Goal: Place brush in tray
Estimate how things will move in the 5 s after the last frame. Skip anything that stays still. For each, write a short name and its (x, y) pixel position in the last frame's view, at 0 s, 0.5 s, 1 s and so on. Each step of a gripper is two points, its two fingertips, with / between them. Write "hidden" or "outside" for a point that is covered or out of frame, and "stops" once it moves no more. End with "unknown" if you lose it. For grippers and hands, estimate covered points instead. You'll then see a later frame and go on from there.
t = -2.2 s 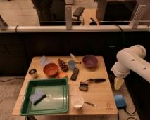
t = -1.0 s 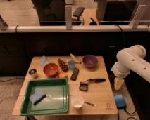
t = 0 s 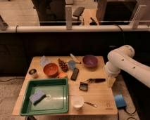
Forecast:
robot's right gripper: (108, 85)/(103, 69) (104, 84)/(98, 68) (101, 83)/(96, 68) (100, 84)/(94, 69) (98, 85)/(92, 71) (97, 86)/(91, 72) (96, 85)/(90, 72) (96, 86)/(90, 73) (96, 87)/(89, 74) (95, 87)/(89, 75) (95, 87)/(88, 75)

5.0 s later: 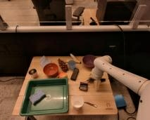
black-handled brush: (92, 83) (92, 83) (92, 84) (93, 82) (92, 80) (91, 78) (89, 75) (85, 73) (82, 72) (79, 71) (76, 71)
robot's right gripper: (95, 87)/(88, 75) (94, 87)/(88, 77) (92, 84)/(90, 80) (92, 79)/(91, 78) (91, 77)/(91, 75) (90, 74)/(89, 73) (88, 72)/(87, 71) (85, 70)/(84, 68) (80, 68)/(79, 67) (77, 67)/(76, 66) (75, 67)/(74, 66)

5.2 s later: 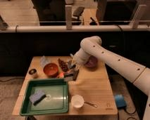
black-handled brush: (75, 70) (72, 71) (68, 72) (63, 74) (58, 76) (54, 78) (52, 79) (50, 81) (48, 81) (47, 81) (47, 81)
robot's right gripper: (73, 68)/(72, 66) (70, 68)/(69, 67) (66, 69)/(64, 68) (61, 71)/(60, 70) (57, 73)/(55, 72) (53, 74)/(52, 73) (50, 77)/(49, 76) (48, 78)/(47, 77) (47, 79)/(45, 78) (46, 79)/(44, 78) (44, 79)/(43, 79)

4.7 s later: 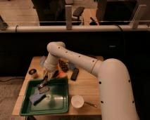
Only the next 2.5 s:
black-handled brush: (47, 81) (46, 81) (46, 81) (46, 81) (46, 82) (46, 84)
robot's right gripper: (45, 79)/(44, 78) (44, 79)/(43, 79) (44, 79)/(42, 79) (46, 80)/(40, 78) (47, 81)/(39, 77) (48, 81)/(38, 77)

